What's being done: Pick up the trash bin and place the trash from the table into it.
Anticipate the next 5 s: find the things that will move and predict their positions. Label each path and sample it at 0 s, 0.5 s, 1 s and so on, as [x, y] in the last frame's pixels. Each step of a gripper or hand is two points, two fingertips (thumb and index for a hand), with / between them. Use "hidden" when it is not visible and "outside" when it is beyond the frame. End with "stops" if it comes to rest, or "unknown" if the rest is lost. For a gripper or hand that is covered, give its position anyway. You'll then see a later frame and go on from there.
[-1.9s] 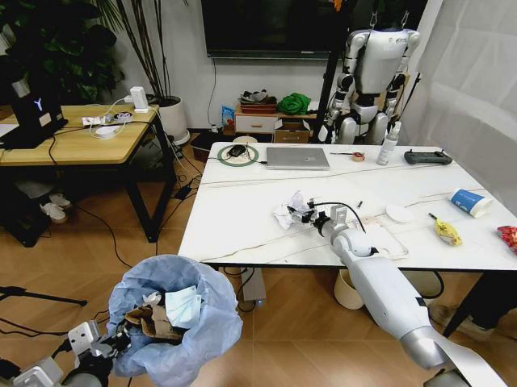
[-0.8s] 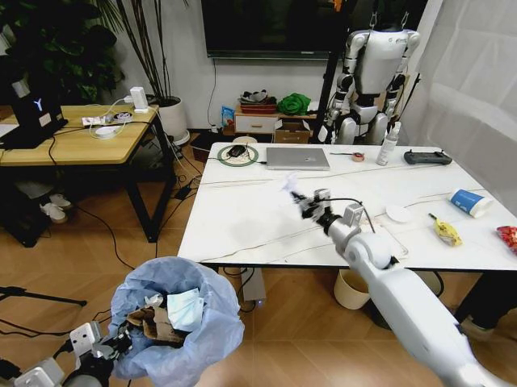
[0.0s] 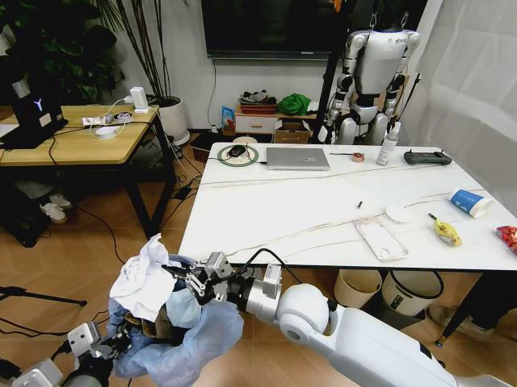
trash bin with blue liner: [174, 321] [177, 320] [189, 319] [202, 318] [214, 317] [225, 316] [227, 317] [228, 321] [228, 323] [226, 327] [196, 324]
crumpled white paper: [144, 280] [170, 288] [185, 288] [200, 288] [214, 288] [223, 286] [226, 287] [226, 292] [225, 295] [223, 299] [193, 296]
translucent plastic tray: [380, 239] [380, 239] [380, 239] [380, 239] [375, 239] [347, 240] [335, 240] [325, 240] [302, 241] [284, 241] [284, 241]
round white lid: [398, 213] [398, 213] [398, 213] [398, 213] [393, 213] [368, 214] [358, 214] [348, 215] [327, 215] [311, 214] [311, 214]
small black battery: [359, 205] [359, 205] [359, 205] [359, 205] [355, 205] [331, 205] [321, 206] [312, 206] [292, 206] [276, 206] [276, 206]
crushed red can: [512, 241] [512, 241] [512, 241] [512, 241] [507, 242] [482, 244] [471, 245] [461, 245] [437, 245] [418, 244] [418, 244]
robot's left gripper: [127, 319]/[128, 319] [130, 319]/[130, 319] [139, 319]/[139, 319] [161, 313]/[161, 312] [173, 303]/[174, 303] [185, 300]/[185, 300] [186, 300]/[186, 300] [186, 305]/[186, 305] [185, 309]/[185, 309] [183, 314]/[183, 314] [155, 320]/[155, 320]
robot's right gripper: [167, 265]/[167, 265] [199, 256]/[188, 272] [300, 209]/[275, 220] [387, 241]/[358, 246] [413, 278]/[381, 280] [417, 288]/[383, 289] [415, 284]/[382, 286] [414, 285]/[381, 287] [414, 284]/[381, 288] [413, 280]/[380, 284] [379, 246]/[350, 243]

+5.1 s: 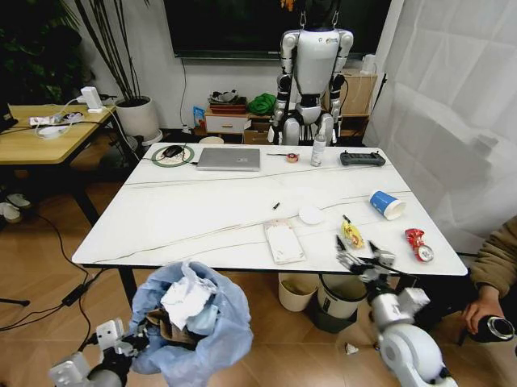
trash bin with blue liner: [190, 323] [188, 319] [189, 318] [191, 318] [191, 319] [193, 319] [194, 320] [197, 322] [203, 323] stops
crumpled white paper: [187, 295] [184, 290] [185, 288] [187, 288] [187, 289] [189, 289] [190, 290] [193, 292] [197, 295] [199, 299] [198, 299]
translucent plastic tray: [284, 241] [284, 241] [284, 241] [282, 241] [284, 241] [291, 232] [284, 215] [249, 222] [213, 252] [200, 279] [201, 288]
black thermos: [490, 329] [493, 333] [501, 336] [503, 343] [504, 345] stops
human hand on the right: [503, 318]/[474, 333] [505, 322]/[476, 336] [514, 325]/[485, 340] [514, 332]/[482, 345] [514, 335]/[483, 349] stops
robot's left gripper: [147, 317]/[147, 317] [144, 313]/[145, 313] [145, 313]/[146, 313] [147, 312]/[147, 312] [148, 312]/[148, 312] [149, 311]/[149, 311] [149, 311]/[150, 311] [155, 313]/[155, 313] [161, 316]/[161, 316] [160, 315]/[160, 314] [158, 313]/[158, 313]
robot's right gripper: [366, 242]/[338, 239] [320, 250]/[298, 246] [312, 251]/[290, 247] [296, 256]/[281, 255] [292, 259]/[288, 259] [295, 251]/[295, 251] [296, 228]/[296, 228] [251, 244]/[251, 244] [211, 292]/[211, 292] [219, 314]/[219, 314] [223, 324]/[223, 324]

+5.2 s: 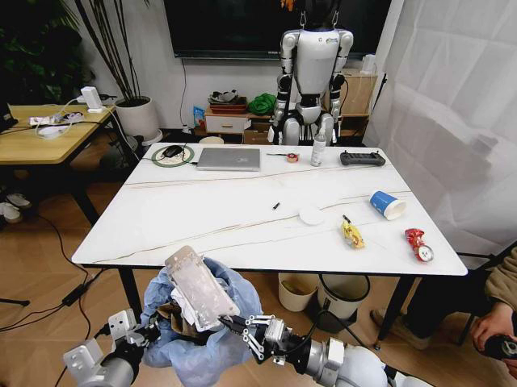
translucent plastic tray: [201, 288] [198, 292] [195, 296] [192, 300] [191, 299] [189, 298] [189, 298] [189, 298] [190, 299] [192, 300] [194, 301]
round white lid: [311, 214] [311, 214] [311, 214] [311, 214] [311, 214] [311, 214] [311, 214] [312, 214] [309, 211] [267, 204] [207, 234]
black thermos: [500, 347] [500, 347] [500, 347] [500, 347] [501, 347] [504, 347] [505, 347] [507, 347] [509, 343] [510, 338] hidden
human hand on the right: [512, 336]/[481, 350] [512, 336]/[480, 350] [512, 336]/[480, 350] [512, 336]/[479, 350] [512, 336]/[481, 349] [514, 335]/[487, 354] [515, 332]/[489, 353] [515, 331]/[492, 353] [515, 326]/[493, 347] [515, 320]/[496, 334] [515, 320]/[497, 332]
robot's right gripper: [224, 320]/[224, 320] [227, 309]/[220, 324] [245, 285]/[227, 319] [321, 200]/[294, 209] [314, 203]/[290, 213] [308, 204]/[287, 214] [312, 212]/[293, 223] [309, 217]/[299, 223] [306, 219]/[306, 219] [249, 207]/[249, 207] [194, 255]/[194, 255]

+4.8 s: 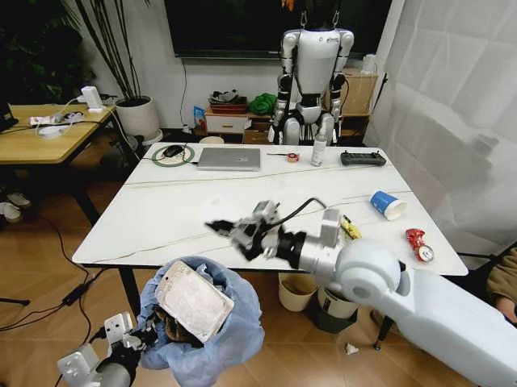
trash bin with blue liner: [201, 321] [201, 321] [200, 321] [202, 321] [202, 321] [201, 322] [188, 318] stops
translucent plastic tray: [194, 301] [195, 302] [191, 303] [191, 307] [194, 307] [194, 307] [181, 305] stops
round white lid: [221, 211] [187, 268] [197, 282] [199, 286] [191, 285] [188, 287] [175, 285] stops
small black battery: [276, 206] [276, 206] [276, 206] [276, 206] [276, 206] [276, 206] [276, 206] [276, 206] [276, 206] [276, 206] [267, 202]
human hand on the right: [515, 318]/[498, 329] [515, 323]/[494, 335] outside [514, 327]/[490, 341] [515, 324]/[494, 343] [515, 324]/[491, 344] [515, 321]/[492, 340] [514, 321]/[491, 340] stops
robot's left gripper: [156, 314]/[156, 314] [156, 312]/[156, 312] [153, 312]/[153, 312] [157, 312]/[157, 312] [159, 313]/[159, 313] [156, 313]/[156, 313] [141, 313]/[142, 312] stops
robot's right gripper: [208, 228]/[208, 228] [178, 283]/[178, 283] [195, 298]/[195, 298] [187, 298]/[184, 303] [219, 234]/[201, 252] [292, 190]/[266, 195] [285, 194]/[261, 198] [284, 206]/[261, 209] [282, 206]/[263, 208] [279, 207]/[272, 209] [276, 209]/[275, 209]

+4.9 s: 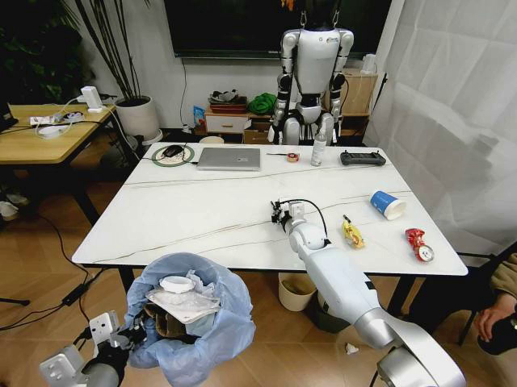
trash bin with blue liner: [189, 318] [191, 317] [192, 316] [197, 318] [204, 320] [209, 316] [225, 321] [229, 327] stops
crumpled white paper: [191, 291] [192, 290] [194, 290] [200, 292] [205, 295] [209, 291] [224, 298] [227, 304] stops
translucent plastic tray: [183, 303] [184, 302] [186, 301] [191, 303] [196, 305] [202, 298] [217, 305] [221, 312] stops
round white lid: [177, 284] [178, 283] [179, 281] [186, 283] [193, 286] [200, 281] [216, 288] [220, 295] stops
small black battery: [275, 206] [235, 185] [201, 231] hidden hidden hidden hidden hidden hidden hidden hidden
crushed red can: [418, 244] [418, 244] [418, 244] [418, 244] [418, 244] [418, 244] [418, 244] [418, 244] [414, 244] [401, 244] [386, 244]
black thermos: [498, 339] [501, 338] [501, 338] [506, 333] hidden hidden hidden hidden hidden hidden [487, 361]
human hand on the right: [512, 320]/[488, 339] [511, 323]/[484, 342] [511, 324]/[484, 343] [513, 318]/[496, 331] outside outside outside outside outside outside outside
human hand on the left: outside [515, 331]/[496, 339] [515, 333]/[496, 342] outside outside outside outside outside outside outside [498, 351]/[487, 371]
robot's left gripper: [144, 311]/[144, 311] [146, 311]/[146, 311] [146, 309]/[146, 309] [151, 309]/[151, 309] [158, 312]/[158, 312] [166, 307]/[166, 307] [183, 313]/[183, 313] stops
robot's right gripper: [276, 210]/[275, 210] [249, 179]/[249, 179] [203, 246]/[203, 247] [208, 272]/[204, 278] [248, 233]/[229, 248] [355, 228]/[328, 236] [386, 259]/[359, 264] [384, 266]/[357, 268] [383, 263]/[357, 265] stops

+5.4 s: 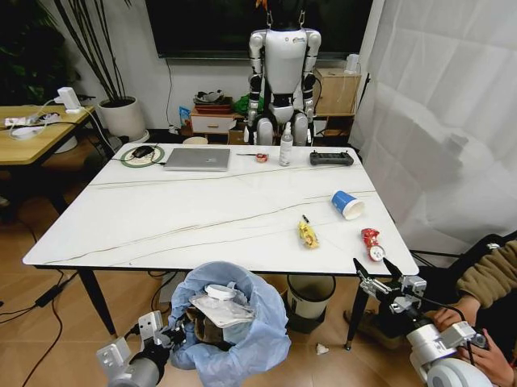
trash bin with blue liner: [229, 324] [224, 324] [219, 324] [214, 323] [214, 322] [214, 322] [214, 322] [216, 320] [217, 319] stops
crumpled white paper: [228, 302] [223, 302] [218, 302] [212, 302] [212, 300] [212, 300] [212, 299] [214, 298] [215, 296] stops
translucent plastic tray: [222, 309] [217, 309] [212, 310] [207, 310] [207, 308] [207, 308] [207, 307] [208, 306] [209, 304] stops
round white lid: [221, 292] [215, 292] [210, 292] [205, 293] [204, 290] [204, 290] [204, 289] [206, 287] [208, 285] stops
crushed red can: [372, 244] [365, 244] [357, 244] [350, 244] [350, 244] [350, 244] [350, 244] [289, 246] [229, 248] [225, 265] [221, 279]
black thermos: [472, 339] [465, 336] [459, 334] [452, 332] [455, 338] [459, 340] [467, 338] [429, 254] [392, 171] [364, 150] [343, 133]
human hand on the right: [469, 327]/[441, 330] [464, 326]/[441, 331] [460, 325]/[441, 332] [456, 325]/[441, 333] [456, 328]/[442, 335] [469, 335]/[448, 338] [473, 327]/[452, 336] [431, 254]/[420, 262] [388, 180]/[389, 188] [360, 157]/[367, 157] [338, 139]/[349, 131]
human hand on the left: [484, 329]/[464, 344] [483, 335]/[465, 347] [482, 341]/[466, 349] [481, 347]/[467, 352] [476, 348]/[464, 341] [477, 343]/[469, 352] [486, 348]/[478, 357] outside outside outside outside
robot's left gripper: [186, 315]/[186, 315] [186, 315]/[186, 315] [179, 318]/[179, 318] [169, 318]/[169, 318] [169, 316]/[169, 316] [169, 316]/[169, 316] [169, 315]/[170, 315] [170, 314]/[170, 314] stops
robot's right gripper: [383, 260]/[358, 262] [381, 259]/[356, 262] [366, 241]/[340, 246] [359, 235]/[334, 236] [360, 249]/[334, 250] [357, 251]/[339, 252] [355, 251]/[344, 252] [312, 221]/[302, 224] [241, 258]/[233, 267] [236, 278]/[227, 291] [263, 241]/[242, 258]

